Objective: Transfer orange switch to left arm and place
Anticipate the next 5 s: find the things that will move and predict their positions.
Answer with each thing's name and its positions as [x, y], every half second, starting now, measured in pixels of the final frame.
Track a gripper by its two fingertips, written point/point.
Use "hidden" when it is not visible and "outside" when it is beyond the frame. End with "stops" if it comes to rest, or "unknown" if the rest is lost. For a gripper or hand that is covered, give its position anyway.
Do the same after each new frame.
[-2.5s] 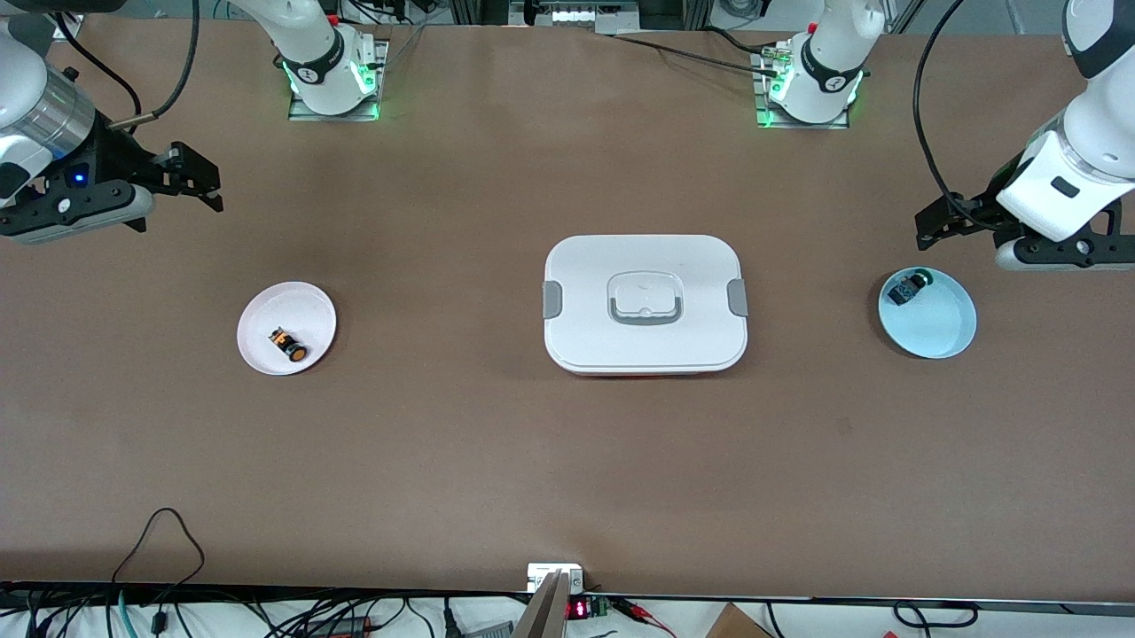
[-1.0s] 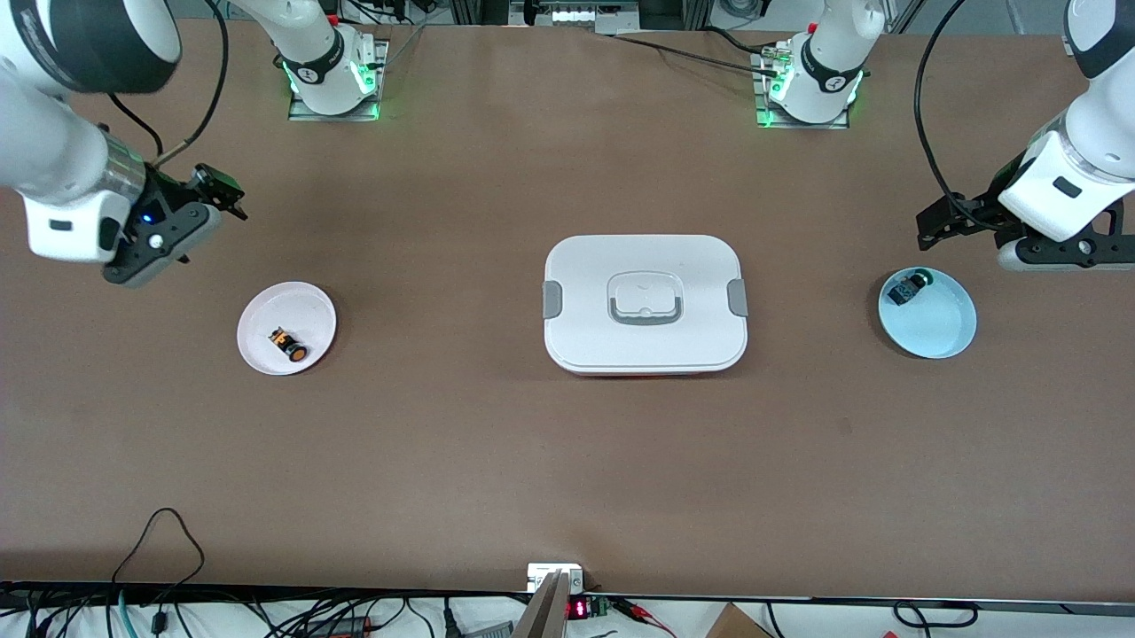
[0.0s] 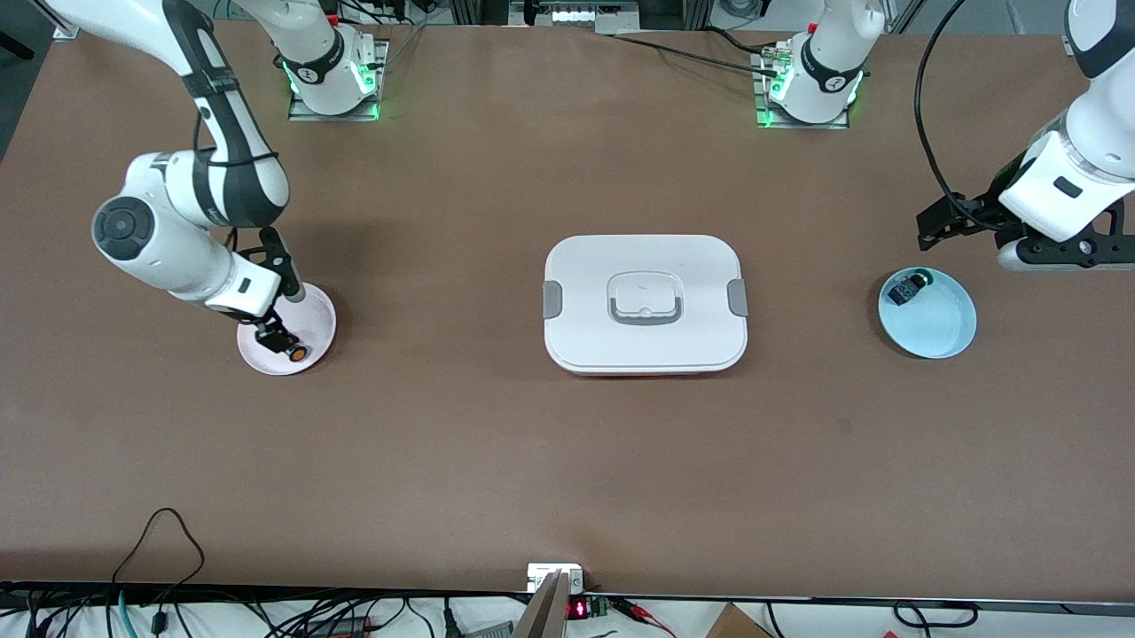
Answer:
robot's right gripper: [289, 340]/[274, 298] [302, 345]/[276, 310] [291, 343]/[267, 308] [304, 347]/[279, 313] [295, 352]/[273, 317] [287, 357]/[270, 320] [295, 359]/[280, 320] [293, 362]/[279, 323] [296, 363]/[284, 324] stops

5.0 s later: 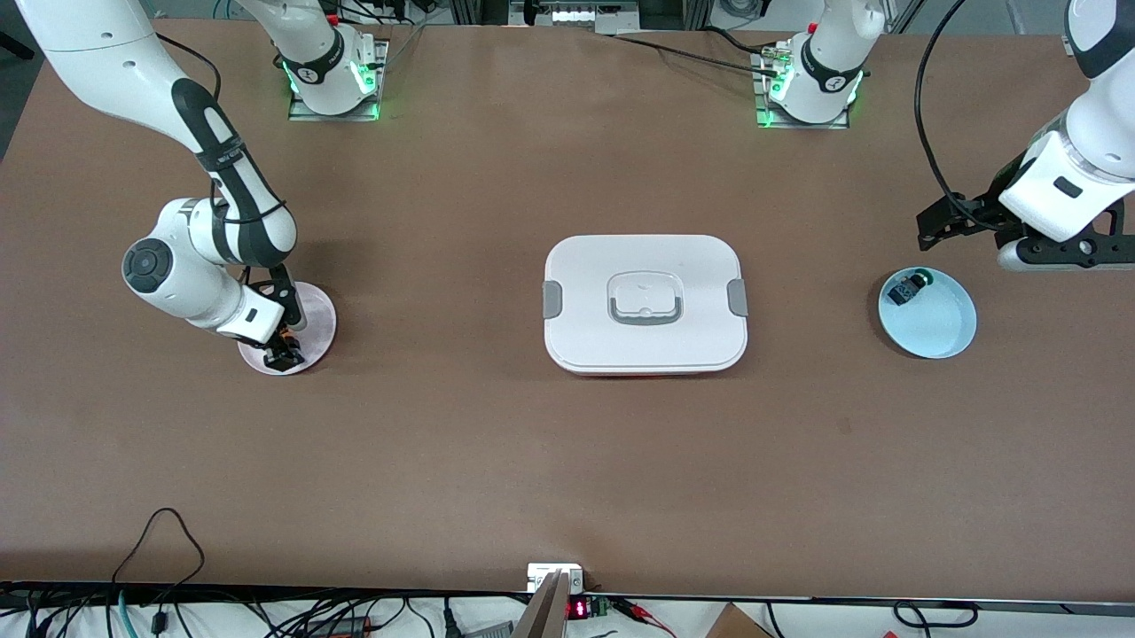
orange and black switch: [289, 346] [343, 316] [411, 283] [522, 243] [619, 210] [656, 206] [661, 212] stops
robot's left gripper: [922, 244]/[993, 243] [922, 244]/[993, 243] [914, 224]/[983, 223] [865, 200]/[921, 204] [805, 184]/[843, 192] [755, 205]/[771, 205] [715, 217]/[721, 209] [691, 212]/[692, 206] [669, 208]/[668, 201] [656, 208]/[656, 205] [656, 208]/[656, 206]
robot's right gripper: [296, 360]/[287, 331] [323, 340]/[315, 307] [420, 302]/[416, 264] [533, 264]/[534, 220] [626, 233]/[630, 183] [667, 231]/[674, 180] [669, 237]/[676, 186] stops

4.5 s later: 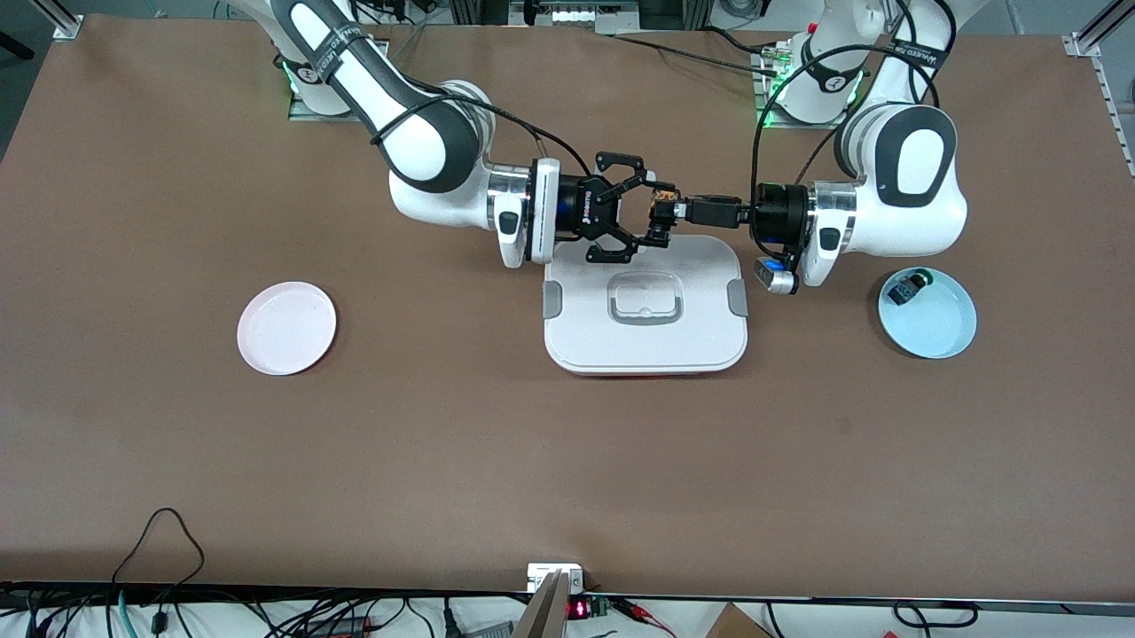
orange and black switch: [663, 214] [663, 214] [663, 214] [681, 202] [752, 210] hidden hidden hidden hidden [940, 337] [940, 337]
robot's left gripper: [656, 208]/[656, 206] [656, 208]/[656, 206] [656, 209]/[656, 206] [670, 193]/[678, 197] [742, 196]/[756, 208] [868, 231]/[879, 249] [924, 279]/[929, 299] [956, 313]/[958, 332] [946, 323]/[949, 340] [941, 327]/[943, 345] [951, 307]/[955, 353]
robot's right gripper: [667, 240]/[675, 189] [667, 240]/[675, 190] [652, 258]/[662, 192] [537, 289]/[547, 220] [325, 325]/[343, 266] [216, 303]/[248, 253] [172, 289]/[224, 243] [159, 291]/[217, 252] [161, 259]/[226, 241] [160, 247]/[227, 231] [135, 221]/[206, 206]

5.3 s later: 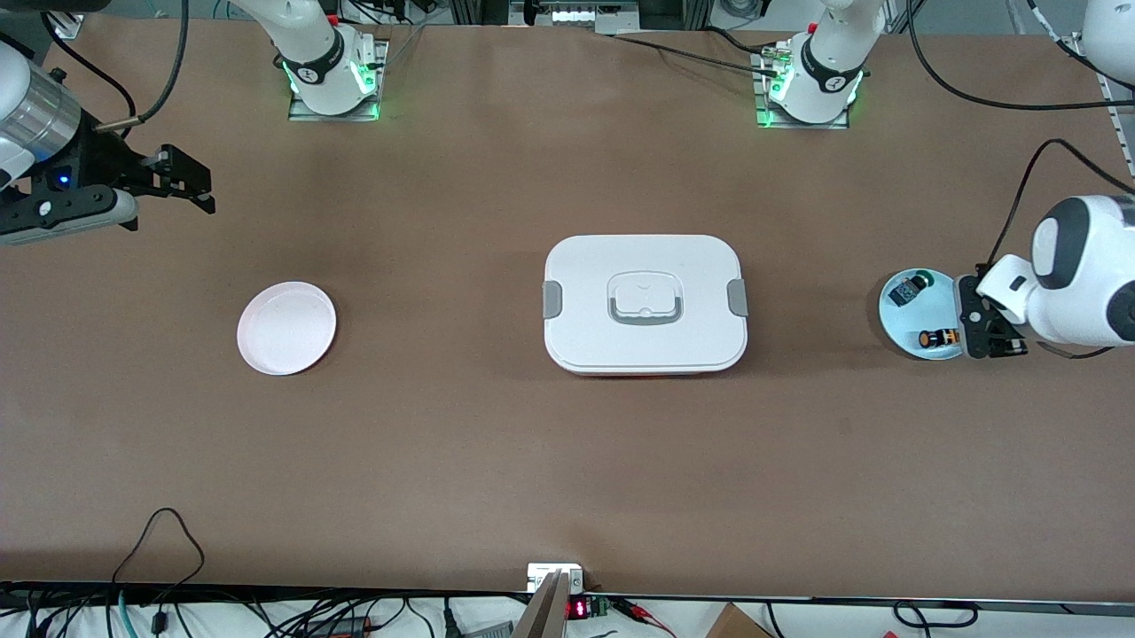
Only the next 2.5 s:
robot's left gripper: [970, 285]/[977, 335] [951, 241]/[983, 287] [916, 238]/[974, 263] [937, 273]/[1002, 285] [926, 254]/[990, 257] [921, 252]/[986, 255]

